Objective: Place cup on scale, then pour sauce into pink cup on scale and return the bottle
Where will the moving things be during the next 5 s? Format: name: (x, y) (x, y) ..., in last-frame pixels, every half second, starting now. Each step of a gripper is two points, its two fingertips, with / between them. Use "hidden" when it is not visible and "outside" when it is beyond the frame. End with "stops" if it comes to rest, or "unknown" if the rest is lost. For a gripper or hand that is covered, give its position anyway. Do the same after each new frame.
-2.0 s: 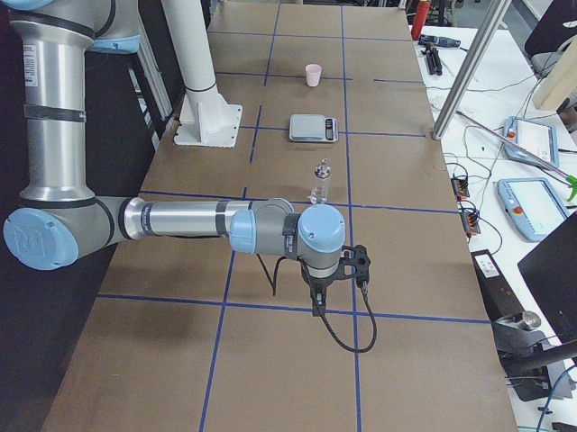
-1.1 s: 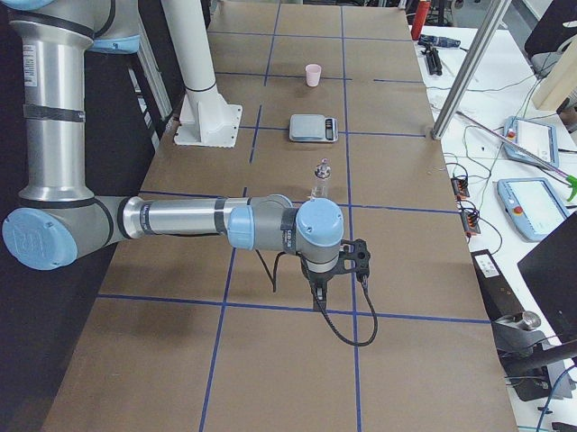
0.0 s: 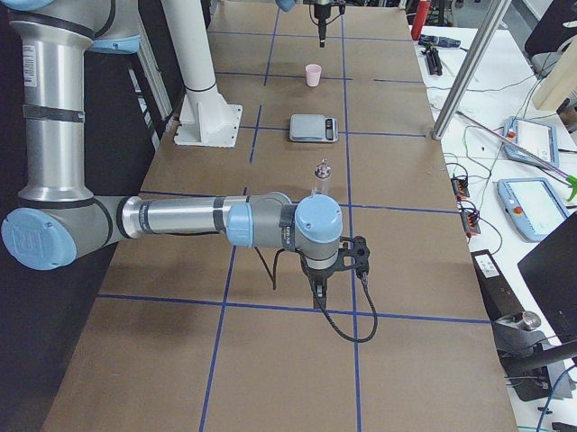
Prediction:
robot's left gripper: (321, 40)/(321, 48) (315, 52)/(316, 60) (313, 57)/(314, 66) (312, 61)/(312, 70) (312, 63)/(312, 71) (313, 66)/(313, 73) (313, 71)/(313, 71) (313, 68)/(313, 68) (312, 63)/(312, 64) (314, 63)/(314, 64) (307, 79)/(307, 80)
robot's right gripper: (318, 267)/(319, 300) (318, 266)/(320, 300) (318, 266)/(320, 299) (318, 266)/(320, 299) (319, 266)/(320, 299) (319, 266)/(320, 299) (319, 266)/(321, 299) (319, 265)/(321, 298) (324, 256)/(328, 289) (332, 235)/(336, 266) (335, 207)/(335, 235)

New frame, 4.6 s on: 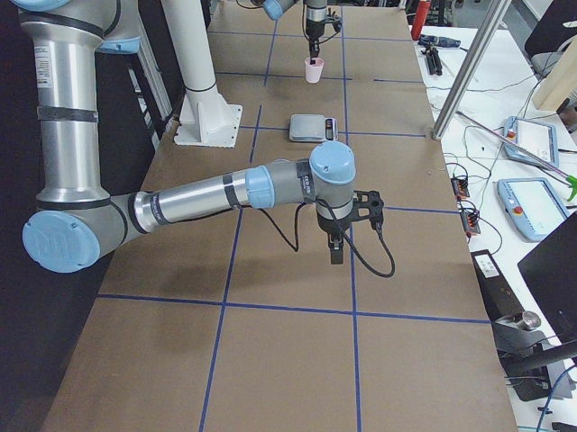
pink cup: (314, 70) hidden hidden hidden hidden (311, 110) (311, 112) stops
robot's left gripper: (313, 65)/(313, 65) (306, 84)/(306, 84) (305, 98)/(305, 98) (306, 104)/(307, 104) (307, 104)/(307, 105) (307, 105)/(307, 105) (308, 108)/(309, 109) (309, 110)/(309, 110) (309, 111)/(309, 111) (308, 108)/(311, 113) (306, 98)/(311, 109)
robot's right gripper: (334, 230)/(336, 260) (334, 201)/(334, 229) (323, 163)/(319, 189) (306, 139)/(303, 164) (298, 140)/(294, 164) (291, 149)/(288, 172) (290, 152)/(288, 174) (289, 153)/(287, 176) stops

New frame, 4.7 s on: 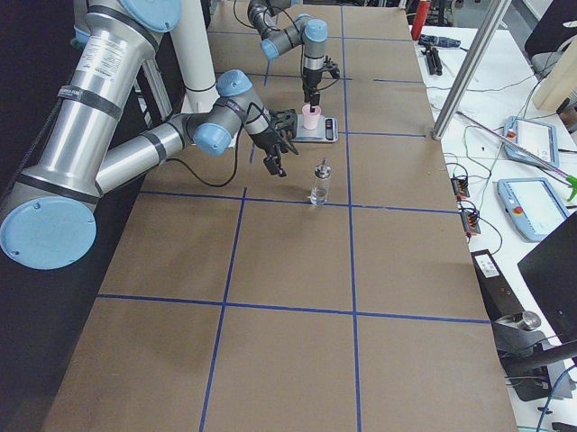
robot's left gripper: (307, 104)/(312, 113) (307, 90)/(311, 101) (307, 77)/(310, 88) (308, 68)/(309, 78) (310, 64)/(312, 74) (312, 62)/(315, 72) (314, 61)/(316, 71) (317, 59)/(319, 69) (320, 57)/(321, 67) (327, 45)/(327, 56) (329, 42)/(328, 53)
robot's right gripper: (286, 154)/(284, 175) (284, 155)/(282, 176) (288, 162)/(286, 183) (296, 165)/(296, 185) (303, 163)/(303, 181) (306, 167)/(306, 184) (306, 170)/(307, 187) (308, 173)/(309, 190) (314, 181)/(315, 197) (318, 178)/(319, 195) (319, 177)/(321, 193)

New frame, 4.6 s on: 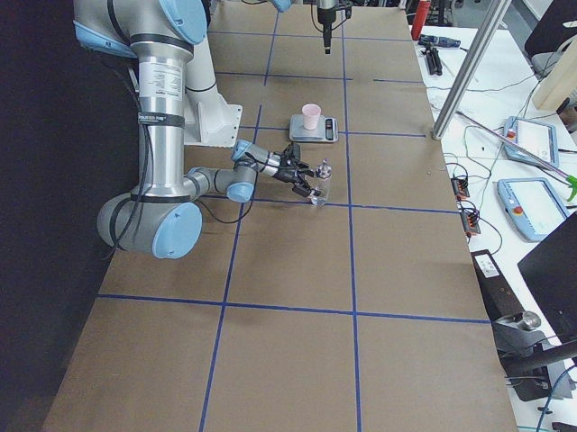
clear glass sauce bottle with metal spout: (320, 184) (321, 181) (322, 179) (324, 173) (327, 164) (329, 156) (329, 147) (330, 138) (326, 130) (320, 121) (321, 119)
robot's left gripper: (328, 44)/(327, 55) (330, 42)/(329, 53) (330, 41)/(329, 52) (331, 35)/(330, 46) (336, 16)/(332, 28) (336, 1)/(329, 13) outside/(331, 0) outside/(332, 5) stops
robot's right gripper: (318, 178)/(320, 194) (320, 177)/(322, 193) (323, 178)/(325, 193) (326, 169)/(328, 181) (329, 165)/(332, 176) (333, 157)/(337, 164) (334, 150)/(340, 153) (334, 141)/(339, 142) (324, 133)/(327, 131) (319, 126)/(321, 121) (325, 122)/(327, 114)

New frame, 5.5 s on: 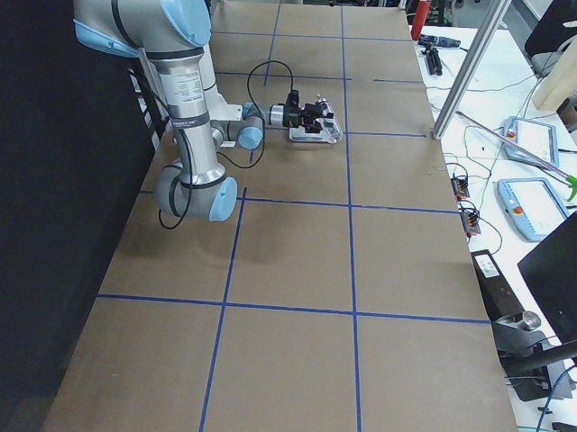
robot's right gripper: (333, 127)/(334, 117) (334, 125)/(334, 113) (333, 127)/(332, 112) (332, 125)/(331, 110) (331, 121)/(329, 106) (330, 121)/(328, 105) (330, 123)/(328, 109) (329, 123)/(329, 111) (329, 120)/(330, 111) (329, 118)/(330, 114) (328, 122)/(330, 122)

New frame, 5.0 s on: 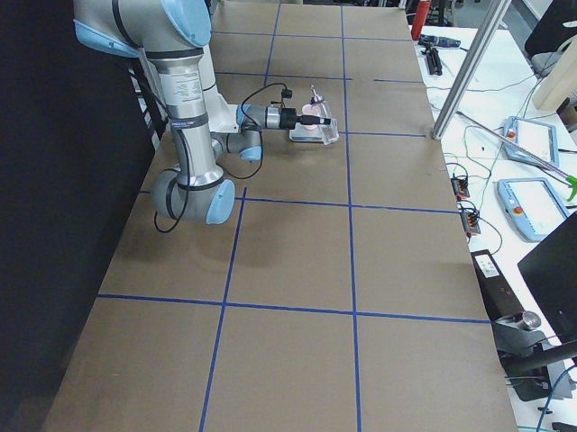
clear glass sauce bottle with metal spout: (324, 120) (335, 126) (343, 133) (343, 140) (343, 148) (338, 157) (333, 165) (330, 174) (327, 179) (324, 181) (320, 183)
robot's right gripper: (329, 123)/(331, 122) (337, 125)/(341, 126) (347, 136)/(353, 136) (349, 144)/(356, 146) (343, 149)/(350, 155) (338, 153)/(344, 163) (335, 164)/(339, 176) (334, 173)/(335, 186) (331, 178)/(332, 191) (327, 179)/(327, 191) (323, 182)/(324, 194)

